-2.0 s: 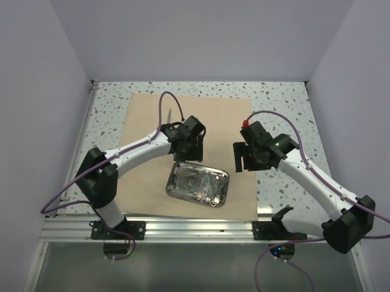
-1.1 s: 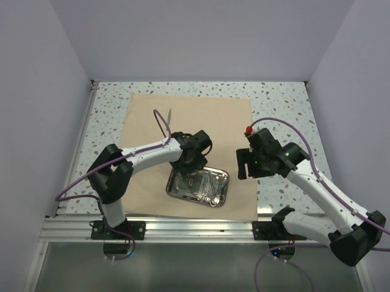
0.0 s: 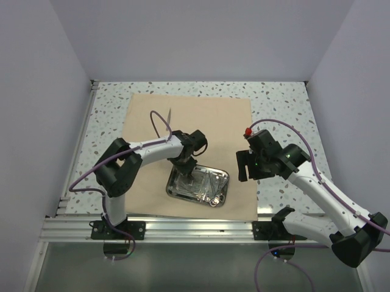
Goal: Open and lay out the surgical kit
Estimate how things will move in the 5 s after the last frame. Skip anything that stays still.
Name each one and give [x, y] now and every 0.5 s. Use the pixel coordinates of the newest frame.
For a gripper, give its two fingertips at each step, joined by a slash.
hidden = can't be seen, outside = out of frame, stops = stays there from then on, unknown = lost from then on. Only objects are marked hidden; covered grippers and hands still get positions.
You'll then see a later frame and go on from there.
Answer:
steel tweezers: [191, 174] [189, 172] [170, 130] hidden [163, 114] stops
shiny steel tweezers: [188, 193] [188, 193] [188, 193] [188, 193] [188, 193] [188, 193] [188, 193] [188, 193] [188, 191] [186, 165] hidden
robot's left gripper: [186, 175]/[189, 172] [189, 169]/[189, 169] [168, 118]/[168, 118] [168, 110]/[168, 110] [164, 112]/[170, 113] [173, 136]/[180, 135] [185, 181]/[193, 179] [187, 188]/[197, 184] [189, 190]/[191, 189] [196, 160]/[196, 160] [171, 107]/[171, 107]
robot's right gripper: [240, 178]/[256, 175] [241, 177]/[258, 174] [242, 175]/[259, 173] [244, 170]/[262, 170] [244, 170]/[262, 170] [240, 171]/[257, 171] [242, 175]/[259, 173] [248, 179]/[265, 177] [248, 180]/[265, 177] [246, 180]/[263, 177] [239, 175]/[256, 174]

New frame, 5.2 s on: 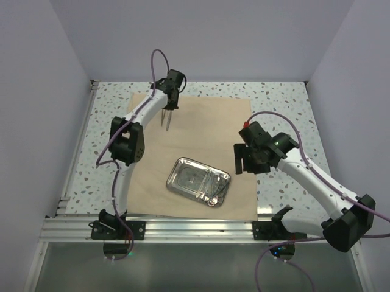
steel surgical scissors: [213, 191] [213, 191] [213, 191] [213, 191] [213, 191] [212, 192] [211, 191] [208, 182] [206, 184] stops
short steel scalpel handle: [207, 184] [207, 184] [207, 184] [207, 184] [207, 184] [204, 185] [201, 186] stops
robot's left gripper: [169, 109]/[169, 109] [156, 109]/[171, 111] [143, 112]/[164, 112] [141, 127]/[162, 126] [139, 127]/[160, 126] [137, 127]/[158, 128] [137, 129]/[157, 132] [137, 134]/[158, 136] stops
robot's right gripper: [237, 172]/[254, 172] [230, 170]/[246, 170] [212, 176]/[226, 178] [210, 182]/[224, 184] [213, 184]/[226, 187] [209, 189]/[220, 191] [211, 190]/[212, 190] [207, 177]/[212, 178] [201, 173]/[217, 173] [201, 175]/[212, 175] [202, 174]/[209, 174]

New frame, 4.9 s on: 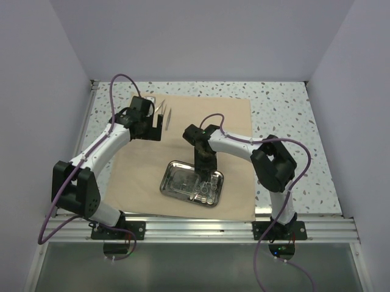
steel surgical scissors: [205, 182] [205, 182] [205, 182] [204, 182] [201, 178] [194, 151] [210, 121] [217, 123] [216, 122] hidden hidden
steel surgical scissors: [211, 187] [211, 187] [211, 187] [211, 180] [210, 175] stops
robot's left gripper: [137, 135]/[158, 137] [137, 135]/[158, 137] [137, 135]/[158, 138] [137, 134]/[158, 137] [137, 133]/[158, 136] [137, 129]/[159, 131] [137, 129]/[158, 131] [139, 131]/[160, 134] [137, 126]/[159, 128] [138, 124]/[157, 122] [138, 126]/[156, 124]
robot's right gripper: [201, 174]/[209, 174] [204, 175]/[208, 175] [203, 175]/[208, 174] [208, 178]/[208, 178] [201, 173]/[201, 173] [193, 143]/[193, 143] [212, 113]/[212, 113] [220, 117]/[220, 117] [211, 115]/[228, 115] [200, 142]/[219, 142] [199, 163]/[214, 164]

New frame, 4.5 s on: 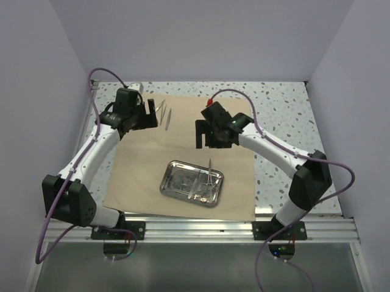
steel surgical scissors: [210, 174] [210, 174] [210, 174] [209, 172] [204, 142] [216, 120] [216, 122] hidden [216, 122] stops
robot's left gripper: [139, 124]/[157, 122] [138, 127]/[156, 125] [136, 129]/[154, 127] [135, 129]/[153, 127] [134, 129]/[152, 127] [134, 127]/[152, 126] [134, 124]/[152, 123] [139, 125]/[157, 124] [144, 131]/[161, 130] [143, 132]/[159, 131] [141, 132]/[158, 131]
robot's right gripper: [199, 146]/[218, 146] [199, 164]/[214, 164] [203, 171]/[212, 172] [208, 174]/[210, 174] [202, 136]/[204, 136] [218, 118]/[219, 118] [217, 117]/[232, 119] [203, 162]/[219, 163] [206, 175]/[220, 177] [206, 177]/[219, 179] [207, 177]/[217, 178]

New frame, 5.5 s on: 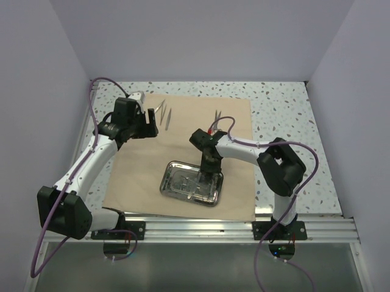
steel surgical scissors: [209, 189] [208, 188] [207, 167] [214, 134] [221, 123] [224, 125] stops
short steel scalpel handle: [196, 182] [196, 182] [196, 182] [196, 182] [196, 182] [196, 182] [196, 182] [196, 182] [196, 182] [196, 176] [197, 152]
robot's left gripper: [141, 132]/[157, 131] [141, 132]/[157, 131] [139, 129]/[156, 128] [139, 127]/[157, 126] [140, 131]/[157, 130] [171, 158]/[187, 155] [181, 180]/[196, 173] [180, 183]/[192, 175] [185, 178]/[187, 176] [188, 172]/[188, 172] [196, 140]/[196, 140]
robot's right gripper: [206, 174]/[213, 175] [210, 174]/[210, 174] [206, 149]/[206, 149] [220, 119]/[220, 119] [220, 108]/[233, 110] [225, 112]/[240, 116] [240, 143]/[255, 147] [246, 152]/[261, 155] [249, 157]/[265, 159] stops

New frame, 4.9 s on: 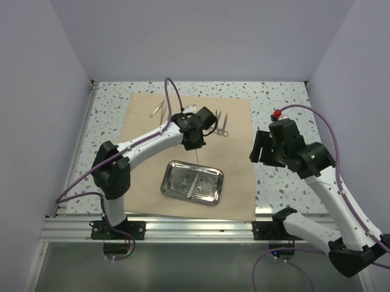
short steel scalpel handle: [197, 158] [192, 115] [191, 118] [191, 119] [191, 119] [191, 119] [191, 119] [191, 119] [191, 119] [191, 119] hidden
long steel scalpel handle: [194, 184] [194, 184] [194, 184] [194, 184] [194, 184] [194, 184] [194, 184] [194, 184] [195, 183] [195, 177] [188, 148]
robot's left gripper: [195, 147]/[195, 147] [194, 103]/[194, 103] [193, 107]/[193, 107] [190, 106]/[195, 107] [206, 160]/[208, 161] [202, 167]/[205, 168] [199, 167]/[204, 168] [198, 170]/[202, 171] [199, 169]/[199, 169] [196, 165]/[196, 165] [193, 122]/[193, 122]
robot's right gripper: [251, 156]/[266, 158] [252, 153]/[268, 157] [254, 151]/[270, 154] [253, 151]/[268, 155] [256, 155]/[271, 159] [263, 161]/[278, 164] [264, 164]/[280, 166] [265, 165]/[281, 166] [264, 165]/[280, 166] [263, 164]/[278, 165] [259, 161]/[274, 163]

